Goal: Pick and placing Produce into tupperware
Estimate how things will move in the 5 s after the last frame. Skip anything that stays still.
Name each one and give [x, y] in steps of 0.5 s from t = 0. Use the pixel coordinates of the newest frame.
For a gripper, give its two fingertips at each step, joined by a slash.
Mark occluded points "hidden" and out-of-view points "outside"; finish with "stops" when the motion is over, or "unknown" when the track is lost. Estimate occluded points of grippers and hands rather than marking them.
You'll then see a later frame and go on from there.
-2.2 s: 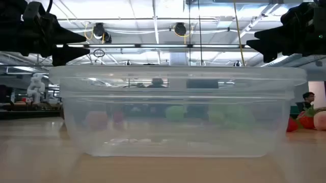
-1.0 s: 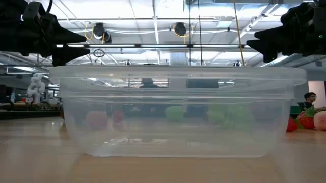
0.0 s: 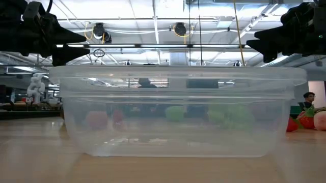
robot's left gripper: [91, 52]/[87, 40] [91, 52]/[87, 40] [91, 52]/[87, 40] [91, 30]/[87, 18] [69, 40]/[66, 30] [64, 49]/[62, 40] stops
robot's right gripper: [253, 41]/[246, 48] [253, 39]/[246, 48] [256, 15]/[248, 26] outside/[227, 6] [172, 50]/[172, 52] [169, 51]/[172, 54] [167, 71]/[173, 74] [166, 91]/[175, 93] [163, 88]/[175, 95] [166, 90]/[178, 96] [168, 100]/[179, 105]

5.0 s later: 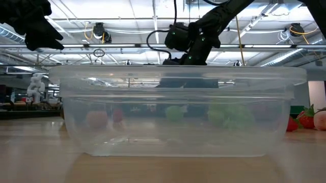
green lime: [175, 113] [165, 114] [162, 113] [162, 113] [162, 113] [162, 113] [162, 113] [158, 100] [158, 70] [170, 32] [204, 39]
robot's right gripper: [168, 100]/[179, 105] [163, 102]/[174, 107] [156, 97]/[167, 102] [156, 108]/[167, 112] [155, 112]/[165, 115] [155, 112]/[164, 114] [155, 111]/[163, 114] [152, 99]/[160, 102] [148, 65]/[153, 74] [157, 9]/[161, 39] [191, 24]/[192, 64]

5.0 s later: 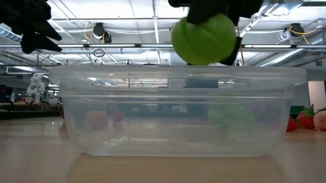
green lime: [204, 39] [206, 68] [208, 97] [209, 115] stops
robot's left gripper: [62, 52]/[62, 42] [62, 52]/[62, 42] [62, 52]/[62, 42] [62, 52]/[62, 42] [62, 52]/[62, 42] [71, 47]/[70, 36] [75, 73]/[71, 67] [71, 89]/[61, 87] [87, 83]/[77, 83] [90, 81]/[82, 79] [86, 85]/[77, 85]
robot's right gripper: [191, 24]/[192, 64] [187, 64]/[191, 89] [188, 73]/[190, 97] [185, 69]/[188, 96] outside [138, 20]/[142, 24] outside/[167, 5] [167, 2]/[171, 8] stops

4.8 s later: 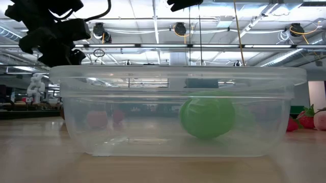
brown kiwi: [72, 112] [72, 112] [72, 112] [72, 112] [72, 112] [74, 112] [75, 112] [75, 112] [82, 99] [92, 77] [103, 56]
robot's left gripper: [87, 84]/[79, 83] [87, 85]/[75, 87] [84, 88]/[67, 91] [85, 100]/[67, 105] [85, 111]/[65, 118] [89, 109]/[70, 117] [89, 112]/[72, 118] [88, 112]/[74, 117] [89, 111]/[76, 116] [97, 94]/[84, 98] [112, 59]/[95, 58]
robot's right gripper: [167, 2]/[171, 8] [167, 1]/[171, 8] [167, 1]/[171, 8] outside/[169, 5] outside/[169, 5] outside/[169, 5] [164, 4]/[168, 10] [162, 3]/[167, 9] [162, 2]/[166, 9] outside/[164, 6] outside

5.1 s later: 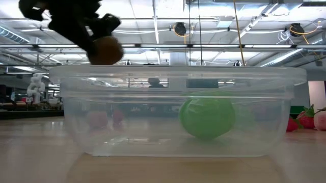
brown kiwi: [105, 51] [121, 31] [138, 11] [145, 21] [145, 53] [146, 84] [141, 97] [136, 105] [131, 111] stops
robot's left gripper: [117, 58]/[99, 57] [146, 58]/[126, 58] [156, 22]/[132, 6] [150, 63]/[120, 52] [157, 91]/[131, 85] [158, 96]/[132, 91] [157, 101]/[129, 97] [158, 100]/[130, 97] [154, 48]/[125, 30] [119, 66]/[99, 64] [120, 79]/[109, 80]

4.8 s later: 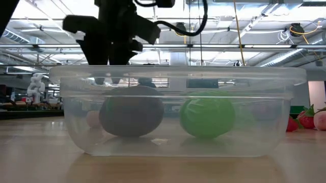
robot's left gripper: [115, 83]/[100, 85] [114, 82]/[106, 81] [121, 92]/[116, 92] [122, 104]/[118, 105] [122, 115]/[117, 115] [118, 117]/[112, 117] [119, 117]/[114, 117] [118, 117]/[115, 117] [117, 117]/[114, 117] [122, 102]/[119, 102] [126, 62]/[120, 57]

